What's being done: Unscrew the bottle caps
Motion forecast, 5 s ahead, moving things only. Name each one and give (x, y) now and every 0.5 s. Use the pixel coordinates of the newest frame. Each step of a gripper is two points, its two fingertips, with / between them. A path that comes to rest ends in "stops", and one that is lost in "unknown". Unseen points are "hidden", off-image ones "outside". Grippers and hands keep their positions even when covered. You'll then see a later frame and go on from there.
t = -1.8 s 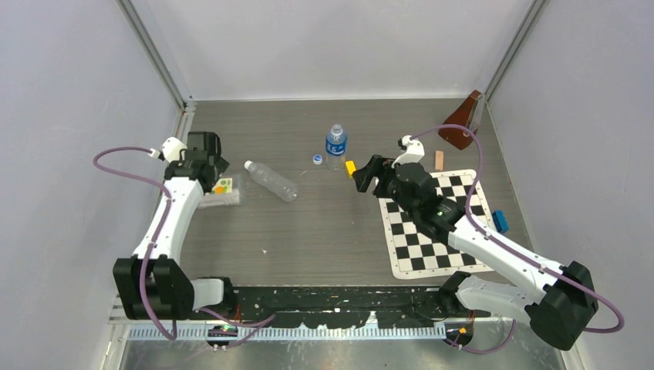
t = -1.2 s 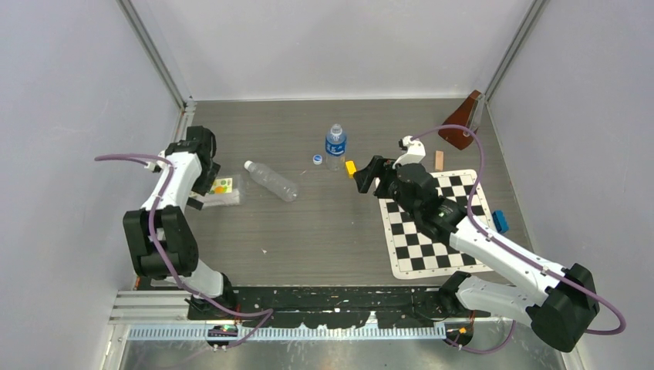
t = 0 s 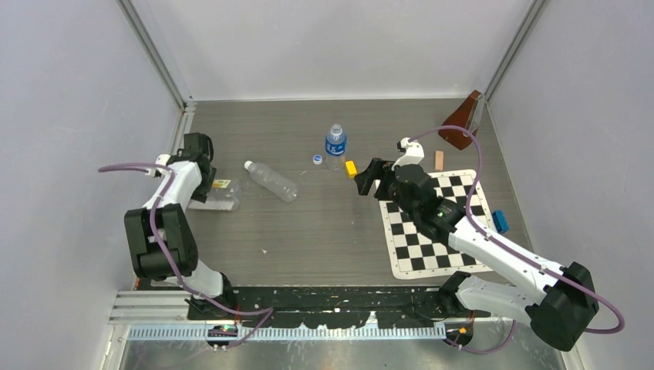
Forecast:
clear juice bottle with fruit label and white cap: (207, 195) (221, 201) (237, 206) (255, 203) (276, 197) (297, 191) (310, 187) (319, 188) (326, 200) (330, 208) (332, 214)
robot's left gripper: (201, 198)/(206, 182) (205, 208)/(212, 191) (220, 210)/(229, 198) (233, 204)/(238, 199) (241, 197)/(247, 194) (276, 182)/(280, 183) (297, 183)/(300, 185) (304, 187)/(306, 190) (312, 199)/(313, 202) (317, 205)/(319, 208) (318, 205)/(320, 209)
robot's right gripper: (357, 177)/(381, 179) (356, 178)/(381, 180) (354, 181)/(378, 182) (350, 184)/(374, 185) (344, 186)/(366, 187) (328, 182)/(348, 184) (326, 172)/(339, 178) (336, 168)/(348, 170) (345, 167)/(357, 168) (338, 168)/(349, 170) (337, 168)/(342, 168)

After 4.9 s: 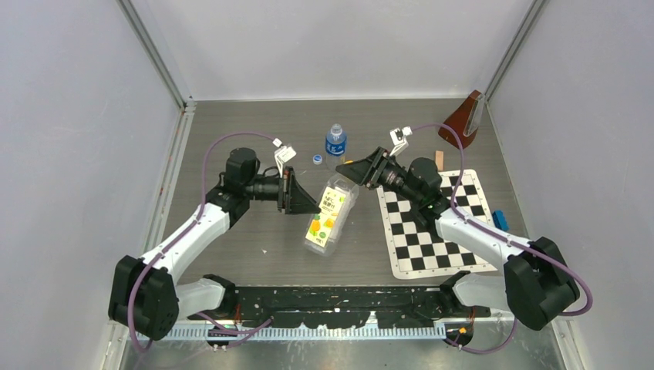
clear juice bottle with fruit label and white cap: (331, 213) (335, 219) (338, 218) (337, 218) (335, 219) (326, 222) (316, 225) (313, 224) (310, 224) stops
robot's left gripper: (318, 206)/(320, 209) (316, 195)/(326, 206) (320, 201)/(337, 218) (328, 204)/(346, 221) (330, 207)/(343, 218) (320, 209)/(334, 225) (314, 211)/(324, 232) (310, 210)/(317, 233) (309, 210)/(317, 233) (309, 210)/(316, 234) (309, 216)/(314, 239)
robot's right gripper: (337, 168)/(342, 169) (340, 176)/(347, 179) (345, 175)/(355, 179) (346, 175)/(355, 180) (344, 176)/(354, 181) (348, 171)/(360, 180) (347, 186)/(356, 193) (345, 194)/(353, 200) (343, 202)/(351, 206) (343, 203)/(350, 206) (344, 218)/(349, 213)

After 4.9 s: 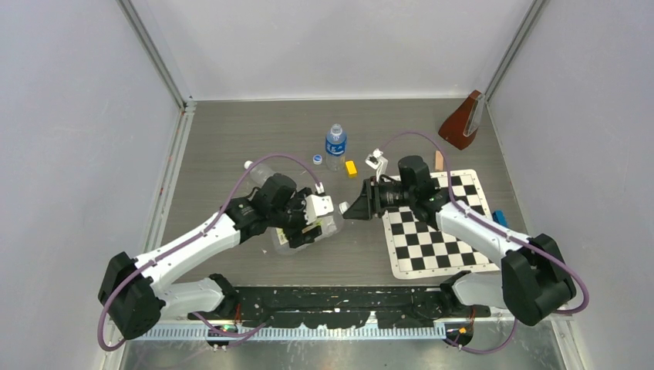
robot's right gripper: (344, 216)/(349, 212) (342, 214)/(348, 209) (335, 205)/(342, 208) (335, 203)/(342, 206) (335, 204)/(342, 207) (336, 205)/(343, 207) (340, 199)/(349, 203) (342, 202)/(350, 206) (339, 207)/(344, 210) stops

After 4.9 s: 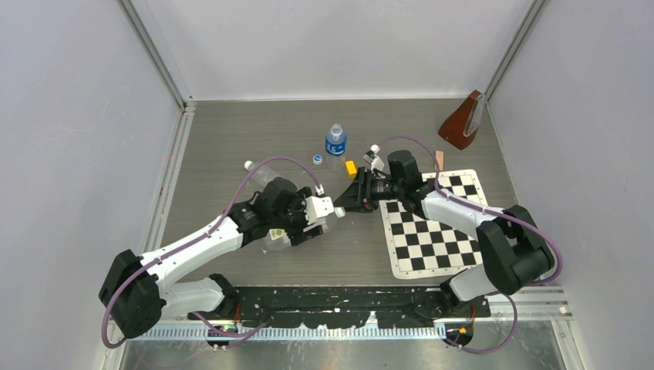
robot's right gripper: (335, 205)/(340, 209) (334, 207)/(341, 212) (337, 207)/(344, 212) (338, 207)/(344, 212) (338, 207)/(343, 212) (347, 215)/(350, 210) (346, 206)/(352, 202) (341, 202)/(349, 205) stops

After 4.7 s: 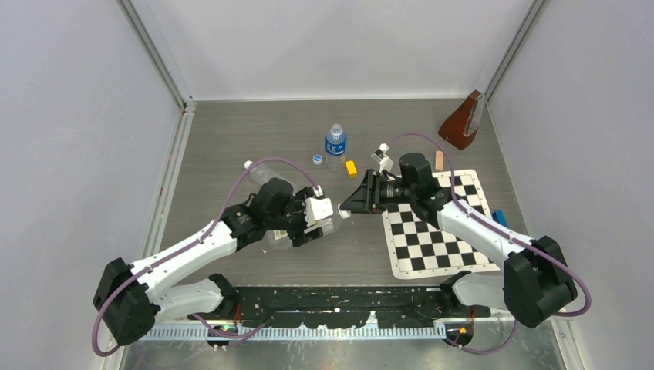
robot's left gripper: (313, 210)/(319, 235) (314, 210)/(319, 235) (315, 212)/(320, 238) (324, 223)/(324, 249) (319, 214)/(323, 240) (308, 204)/(315, 228) stops
robot's right gripper: (342, 207)/(347, 209) (343, 211)/(348, 210) (343, 215)/(346, 209) (352, 230)/(351, 216) (350, 220)/(355, 199) (349, 184)/(367, 184) (346, 185)/(357, 196) (335, 195)/(343, 201) (338, 198)/(348, 203) (337, 201)/(345, 205) (339, 205)/(344, 206)

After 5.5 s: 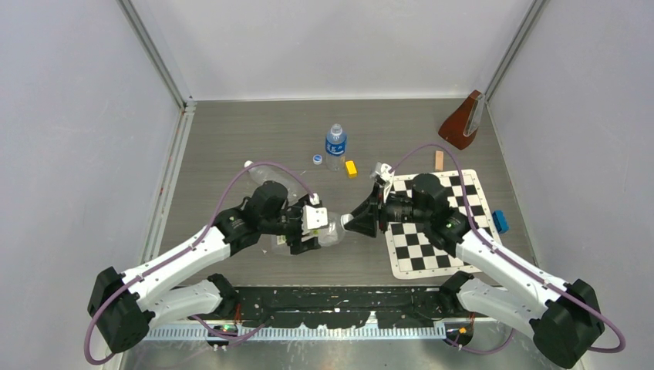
clear juice bottle with fruit label and white cap: (309, 232) (306, 229) (302, 225) (301, 225) (303, 228) (304, 228) (304, 224) (303, 221) (301, 220) (301, 223) (304, 228)
robot's left gripper: (319, 219)/(321, 245) (312, 209)/(317, 235) (309, 208)/(316, 233) (309, 208)/(316, 233) (311, 210)/(316, 236) (318, 219)/(322, 245) (319, 216)/(322, 242) (309, 205)/(316, 230) (307, 201)/(315, 226) (308, 204)/(315, 229) (315, 220)/(317, 246)
robot's right gripper: (345, 225)/(349, 215) (346, 215)/(356, 200) (341, 203)/(354, 204) (335, 204)/(345, 208) (336, 208)/(342, 210) (341, 220)/(345, 211) (342, 210)/(351, 198) (343, 193)/(357, 193) (334, 198)/(343, 202) (333, 202)/(340, 202) (339, 223)/(341, 214)

